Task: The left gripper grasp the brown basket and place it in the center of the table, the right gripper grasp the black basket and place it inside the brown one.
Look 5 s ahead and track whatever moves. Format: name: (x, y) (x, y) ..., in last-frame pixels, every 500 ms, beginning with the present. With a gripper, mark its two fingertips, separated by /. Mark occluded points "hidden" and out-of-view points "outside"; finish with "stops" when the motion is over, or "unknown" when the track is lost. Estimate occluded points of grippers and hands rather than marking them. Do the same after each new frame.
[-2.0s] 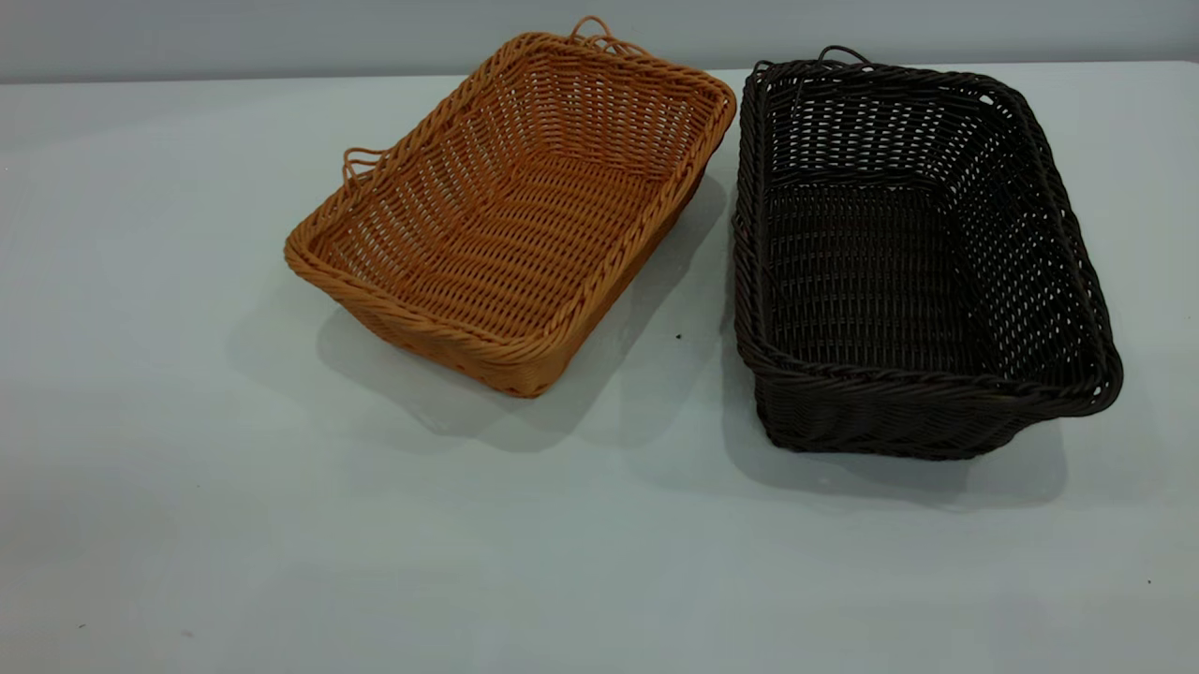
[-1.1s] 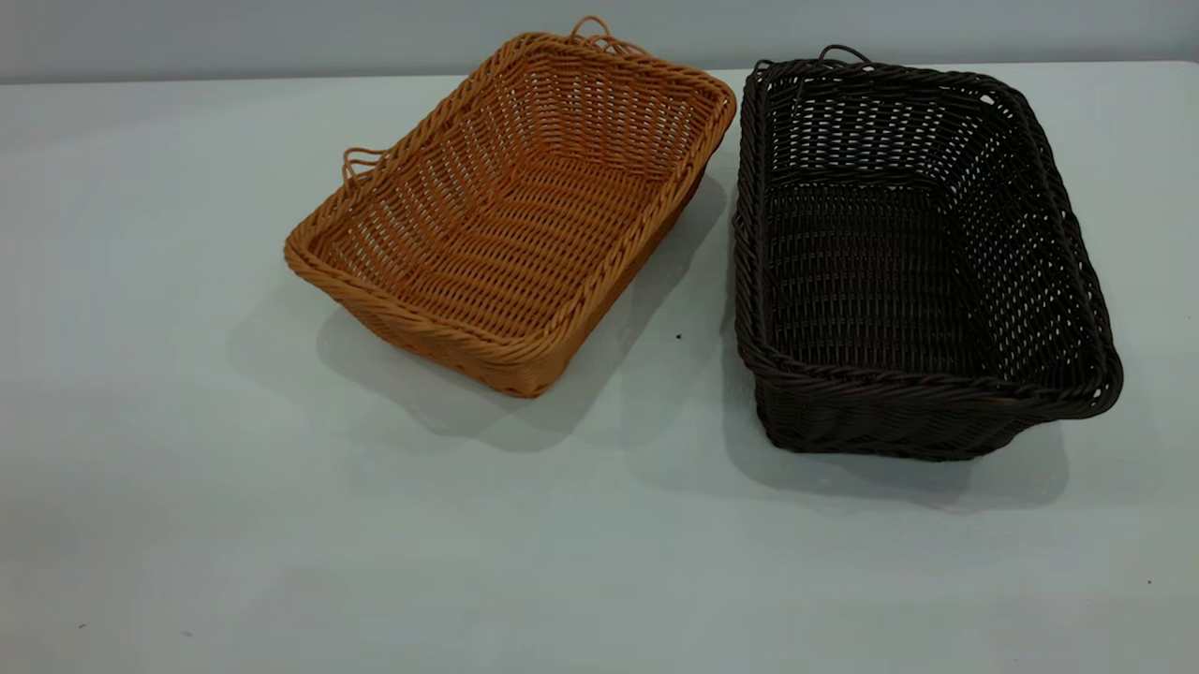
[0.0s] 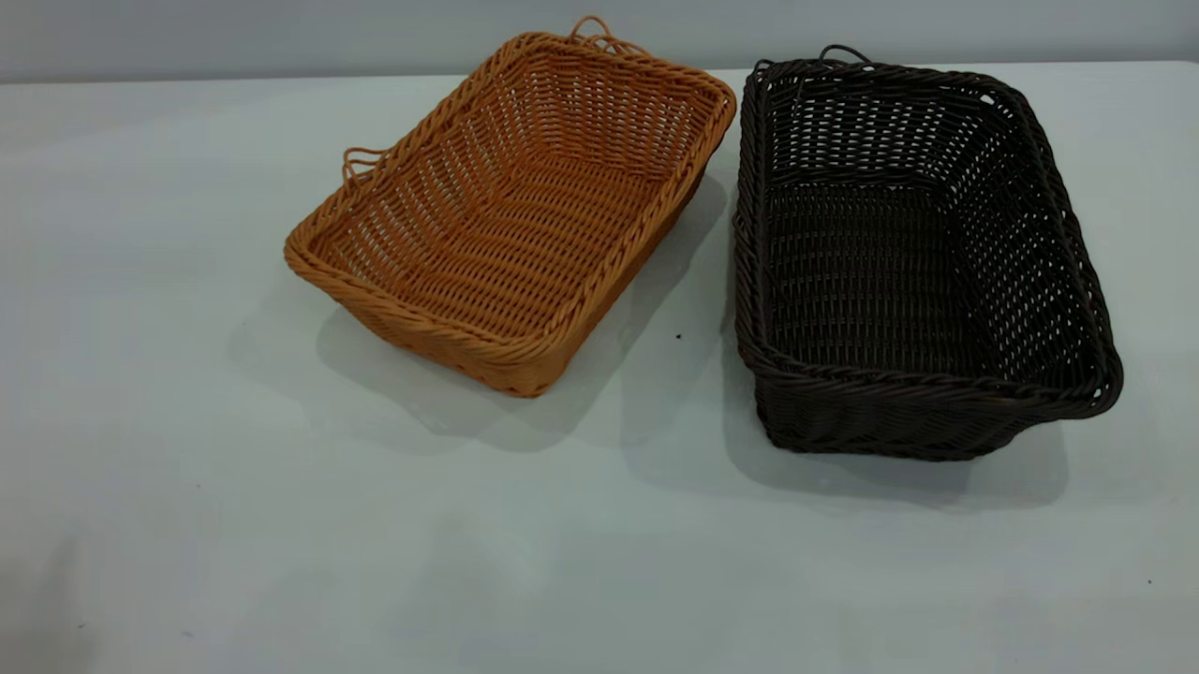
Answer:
brown wicker basket: (511, 215) (511, 215) (511, 215) (511, 215) (510, 191) (495, 109) (478, 60) (479, 75) (526, 155) (598, 271) (639, 319)
black wicker basket: (916, 258) (916, 258) (916, 258) (916, 258) (916, 258) (916, 258) (906, 250) (880, 230) (938, 173) (1042, 96) (1026, 65)
robot's left gripper: outside outside (283, 4)/(348, 22) (385, 125)/(440, 143) (449, 176)/(466, 183) outside outside outside (431, 88)/(436, 94) (631, 190)/(632, 201) (673, 149)/(686, 204)
robot's right gripper: outside outside outside outside (1116, 149)/outside (948, 246)/(1020, 343) (869, 345)/(925, 433) (980, 347)/(988, 358) outside outside outside

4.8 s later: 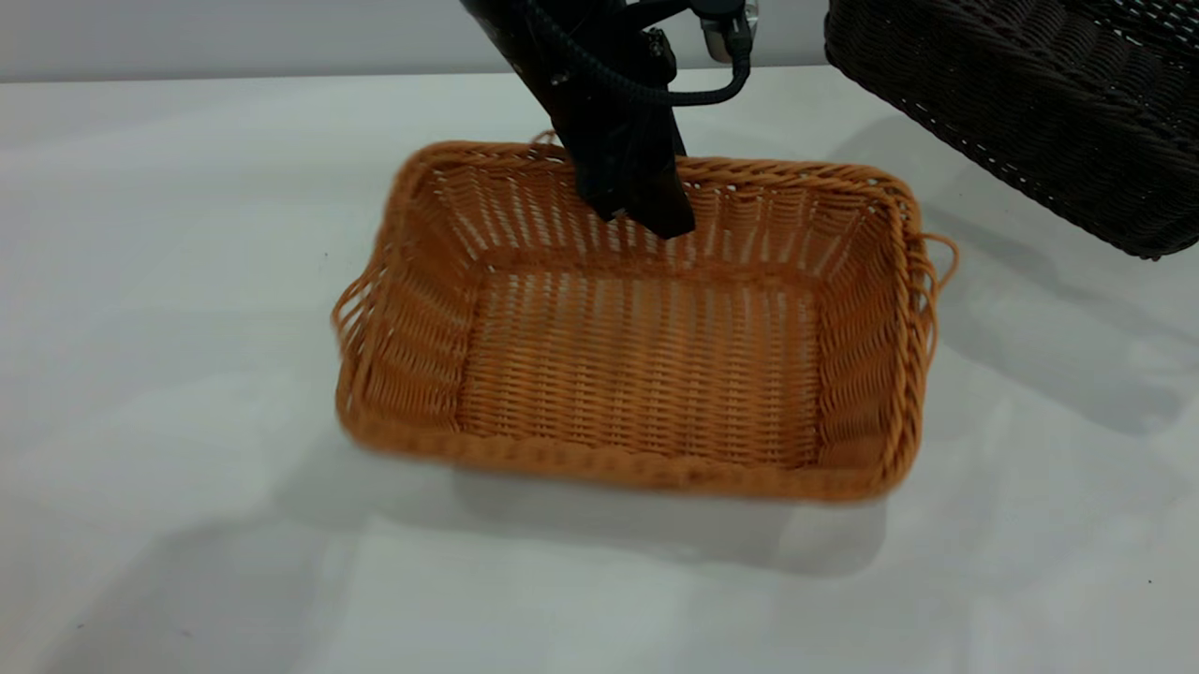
black wicker basket: (1094, 56) (923, 77) (665, 131) (652, 235) (650, 266) stops
robot's left gripper: (680, 185)/(682, 228) outside/(608, 15) outside outside outside outside outside outside outside stops
robot's right gripper: outside outside (945, 105)/(954, 114) (880, 228)/(889, 234) (850, 220)/(893, 247) outside outside stops

